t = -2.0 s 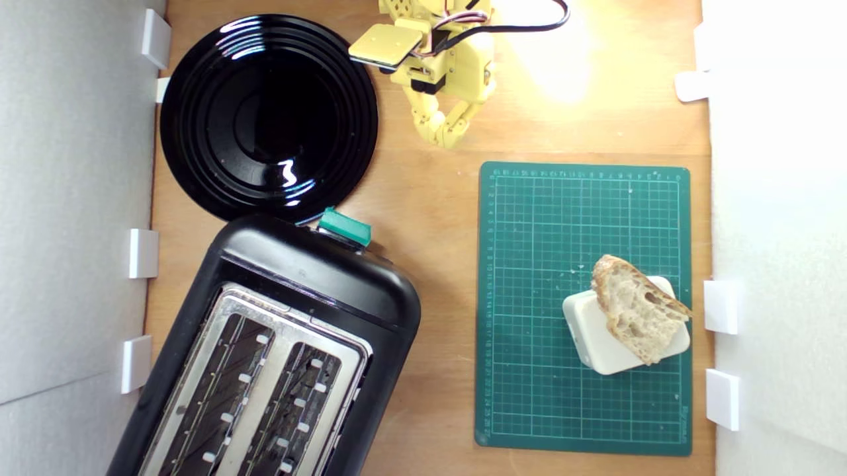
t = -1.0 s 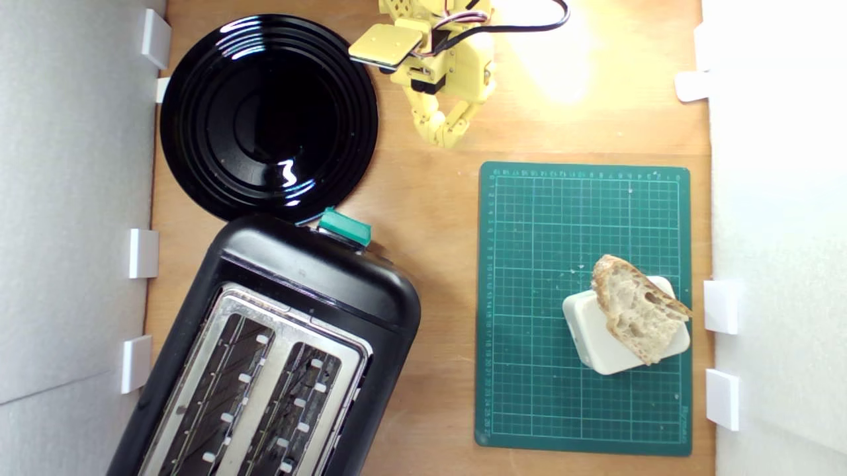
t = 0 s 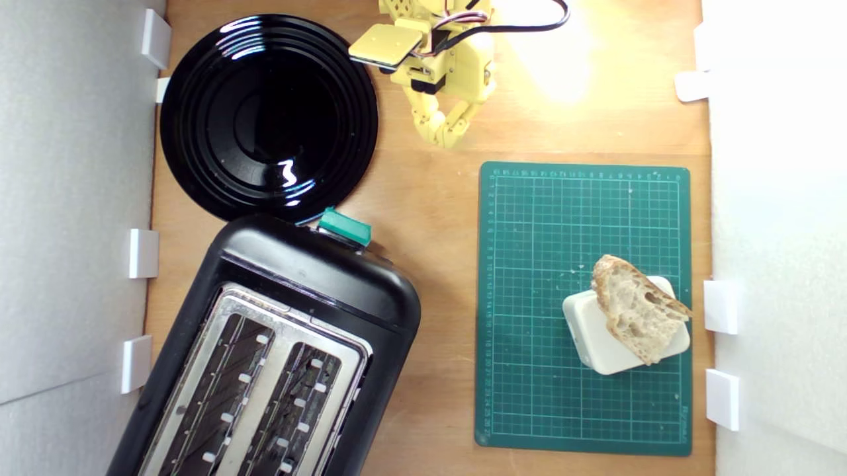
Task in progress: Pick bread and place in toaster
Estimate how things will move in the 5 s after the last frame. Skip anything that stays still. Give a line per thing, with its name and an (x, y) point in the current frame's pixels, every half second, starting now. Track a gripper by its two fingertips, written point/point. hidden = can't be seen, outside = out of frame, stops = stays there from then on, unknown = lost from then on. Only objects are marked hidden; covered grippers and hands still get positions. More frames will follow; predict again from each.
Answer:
yellow robot gripper: (437, 141)/(446, 144) (437, 141)/(446, 144) (437, 141)/(446, 144) (442, 141)/(451, 144) (447, 141)/(456, 144) (468, 158)/(478, 161) (496, 206)/(507, 211) (532, 237)/(541, 241) (544, 230)/(553, 234) (544, 233)/(563, 240) (548, 236)/(583, 249)

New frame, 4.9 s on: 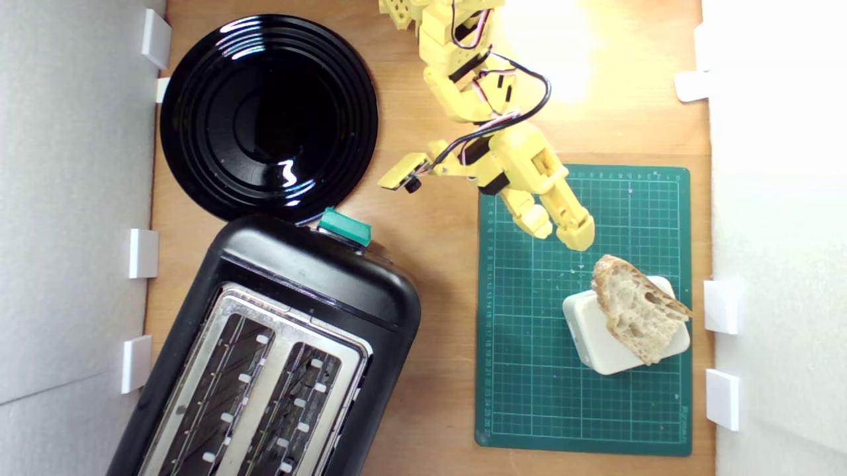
slice of bread: (638, 309) (638, 309) (638, 309) (638, 309) (638, 309) (638, 309) (638, 309) (638, 310) (643, 310) (647, 311) (652, 319)
yellow robot gripper: (545, 234)/(580, 246) (555, 242)/(591, 257) (575, 250)/(612, 265) (590, 258)/(629, 272) (597, 264)/(637, 278) (596, 266)/(638, 281) (598, 271)/(641, 284) (599, 273)/(641, 286) (601, 275)/(641, 286) (604, 276)/(641, 287) (608, 283)/(643, 292)

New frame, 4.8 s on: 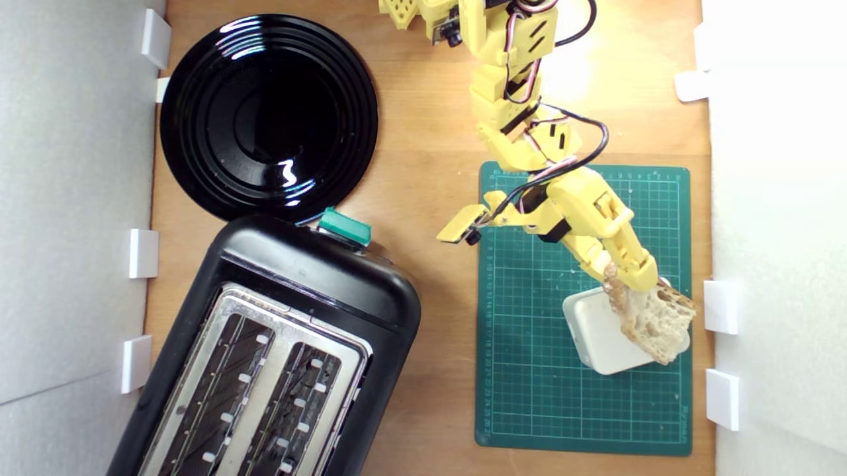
slice of bread: (650, 312) (656, 333) (652, 351) (599, 374) (559, 374) (478, 348) (362, 320) (245, 292) (211, 285) (216, 286) (222, 293)
yellow robot gripper: (606, 278)/(641, 287) (611, 293)/(649, 303) (607, 305)/(647, 316) (564, 312)/(606, 333) (525, 304)/(579, 322) (449, 276)/(509, 294) (345, 246)/(405, 270) (242, 217)/(300, 247) (209, 216)/(266, 248) (210, 222)/(265, 255) (214, 235)/(267, 267)

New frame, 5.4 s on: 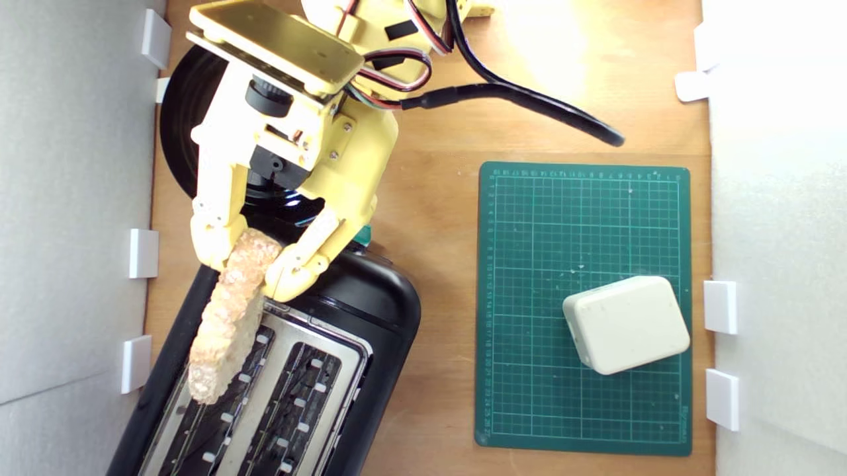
slice of bread: (232, 317) (229, 335) (236, 349) (230, 368) (230, 378) (226, 384) (224, 385) (220, 393) (216, 392) (220, 382) (232, 389)
yellow robot gripper: (224, 264)/(274, 292) (220, 282)/(270, 309) (224, 301)/(274, 327) (215, 327)/(266, 350) (213, 338)/(263, 362) (210, 343)/(260, 366) (205, 345)/(255, 366) (201, 350)/(253, 373) (188, 339)/(251, 368) (186, 318)/(261, 351) (181, 307)/(265, 344)

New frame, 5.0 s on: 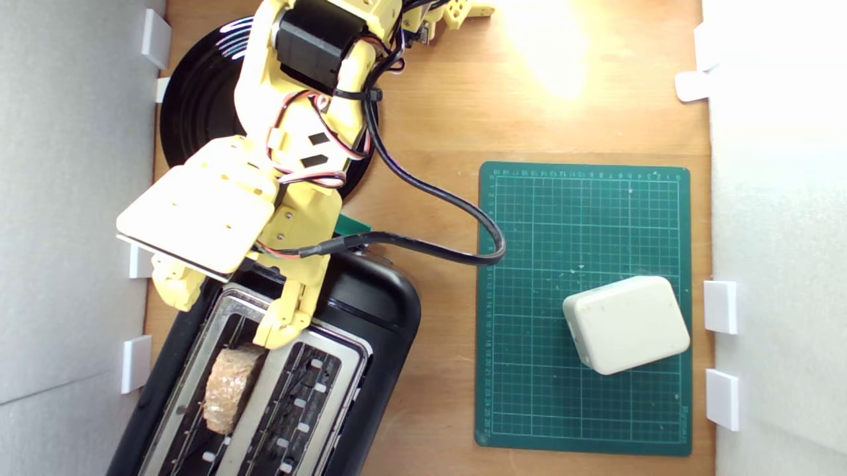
yellow robot gripper: (181, 307)/(265, 344) (225, 319)/(303, 353) (262, 275)/(340, 316) (362, 195)/(430, 225) (427, 148)/(460, 157) (433, 141)/(455, 145) (436, 142)/(451, 144) (440, 143)/(450, 144) stops

